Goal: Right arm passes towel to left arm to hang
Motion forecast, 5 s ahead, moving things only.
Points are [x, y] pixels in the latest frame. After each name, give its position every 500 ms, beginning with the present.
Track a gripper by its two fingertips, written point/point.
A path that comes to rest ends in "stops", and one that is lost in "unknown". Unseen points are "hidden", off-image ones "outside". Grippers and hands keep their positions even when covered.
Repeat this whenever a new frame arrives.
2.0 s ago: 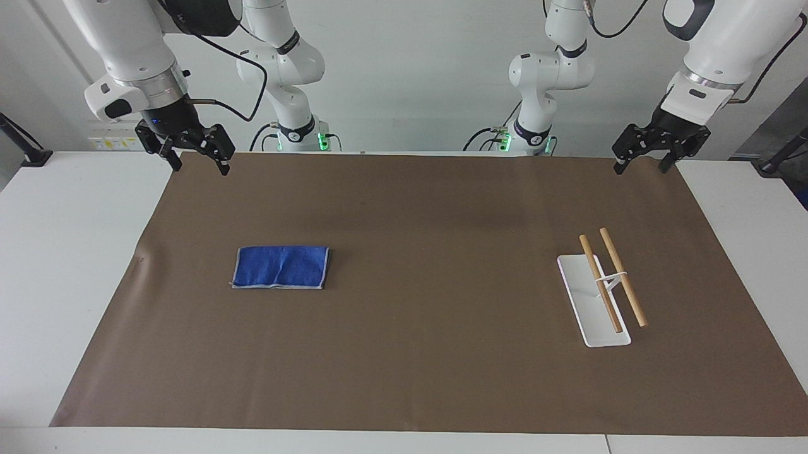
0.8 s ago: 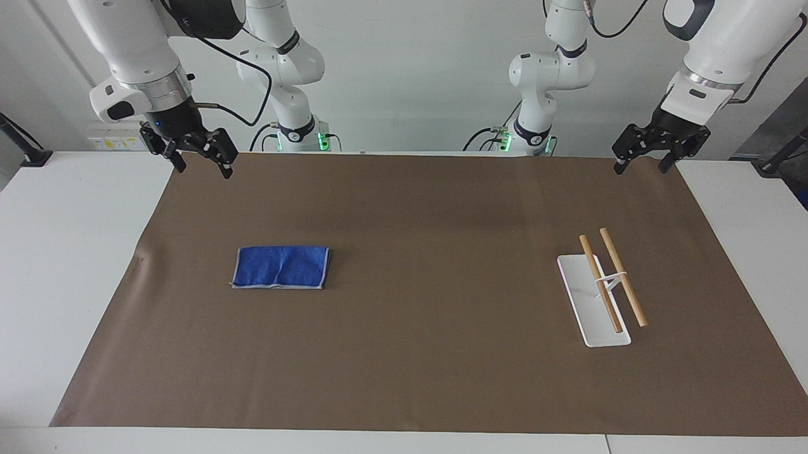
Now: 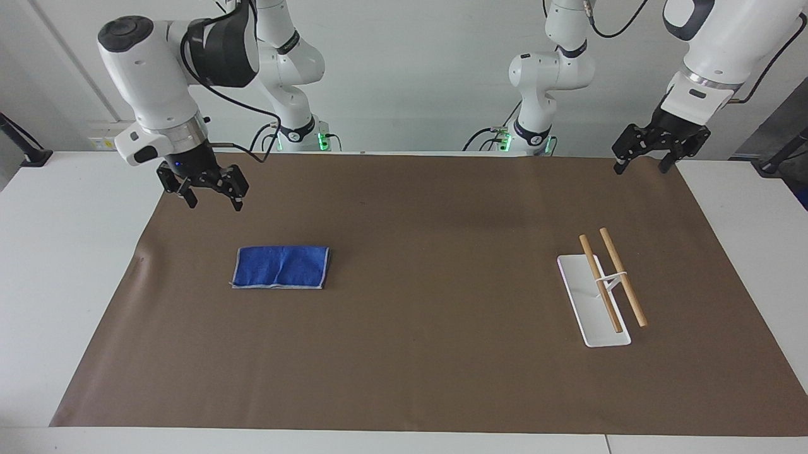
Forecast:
blue towel: [280, 267] [280, 267] [280, 267] [281, 267] [285, 270] [304, 270] [347, 261] [380, 256] [444, 238] [499, 209] [509, 207]
robot's left gripper: [620, 170]/[662, 169] [620, 170]/[662, 169] [620, 170]/[662, 169] [620, 170]/[662, 169] [620, 170]/[662, 169] [621, 171]/[662, 169] [622, 178]/[657, 170] [613, 189]/[636, 176] [605, 203]/[610, 184] [585, 214]/[578, 193] [565, 218]/[554, 197]
robot's right gripper: [210, 235]/[250, 237] [240, 269]/[276, 268] [252, 272]/[286, 268] [255, 271]/[286, 266] [268, 273]/[273, 272] [280, 260]/[282, 260] [335, 252]/[336, 251] [410, 237]/[411, 237] [457, 220]/[457, 221] [486, 202]/[486, 203] [502, 201]/[502, 201]

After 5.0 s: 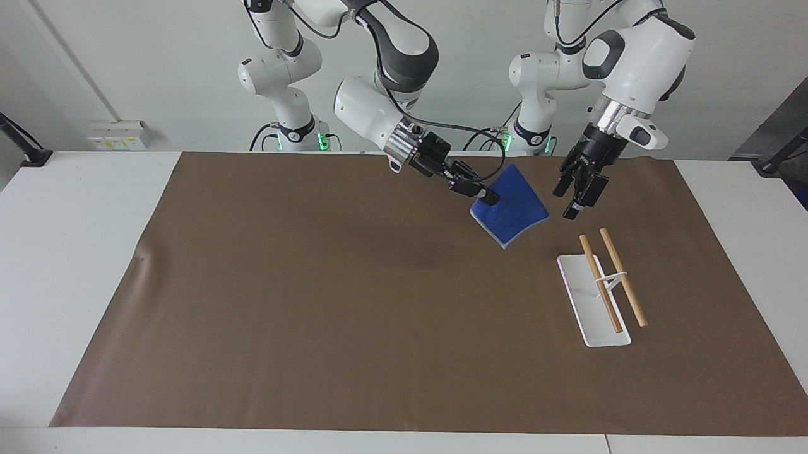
blue towel: [509, 207] [523, 207] [523, 207] [522, 209] [520, 211] [521, 214] [523, 225] [528, 234] [549, 253] [566, 261] [599, 264]
robot's left gripper: [566, 218]/[555, 197] [560, 229]/[545, 210] [554, 235]/[544, 221] [550, 235]/[545, 225] [547, 232]/[547, 231] [547, 232]/[547, 231] [548, 232]/[548, 232] [550, 237]/[551, 236] [566, 252]/[566, 252] [590, 261]/[590, 261] [631, 262]/[631, 261]
robot's right gripper: [502, 200]/[502, 201] [510, 200]/[510, 201] [510, 200]/[510, 201] [508, 202]/[508, 203] [508, 202]/[508, 203] [503, 203]/[505, 208] [459, 233]/[480, 227] [363, 281]/[399, 272] [277, 285]/[320, 283] [216, 236]/[262, 241] [173, 179]/[217, 189]

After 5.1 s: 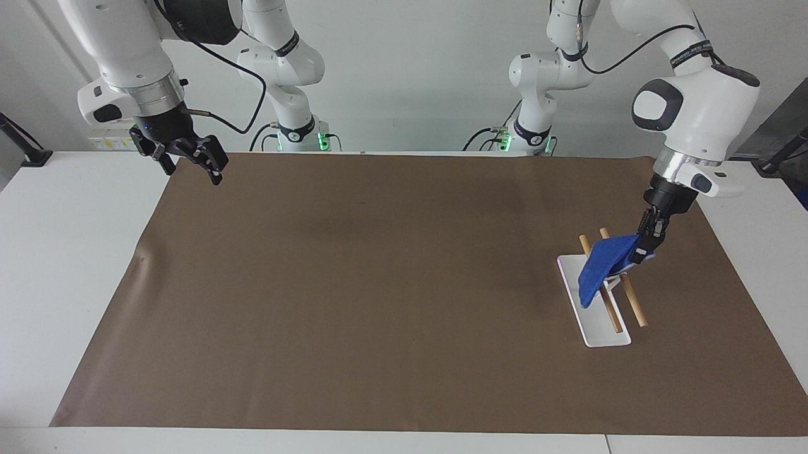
robot's left gripper: [636, 260]/[636, 260] [653, 258]/[652, 257] [674, 255]/[674, 255] [678, 257]/[678, 256] [673, 273]/[673, 273] [672, 280]/[672, 280] [675, 283]/[673, 279] [678, 288]/[673, 272] [675, 286]/[673, 270] [662, 263]/[672, 249] [651, 228]/[669, 217]
robot's right gripper: [172, 172]/[216, 182] [184, 171]/[226, 180] [177, 167]/[220, 176] [189, 167]/[230, 174] stops

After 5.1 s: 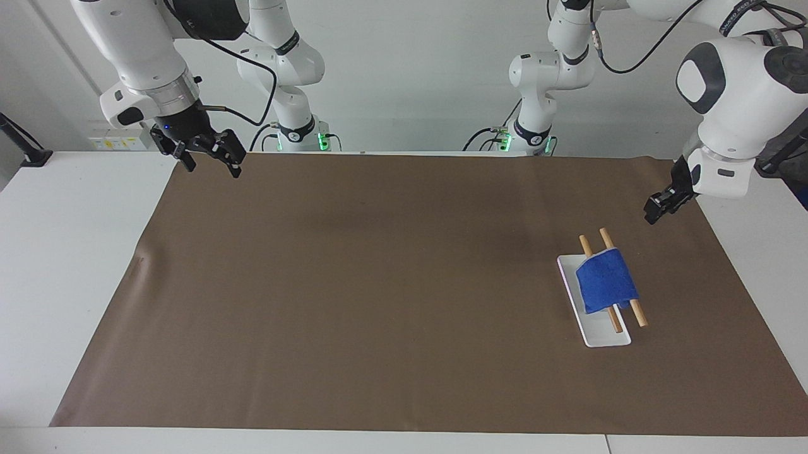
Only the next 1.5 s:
robot's left gripper: [651, 220]/[670, 210] [635, 185]/[658, 178] [630, 180]/[662, 172] [615, 185]/[654, 176]

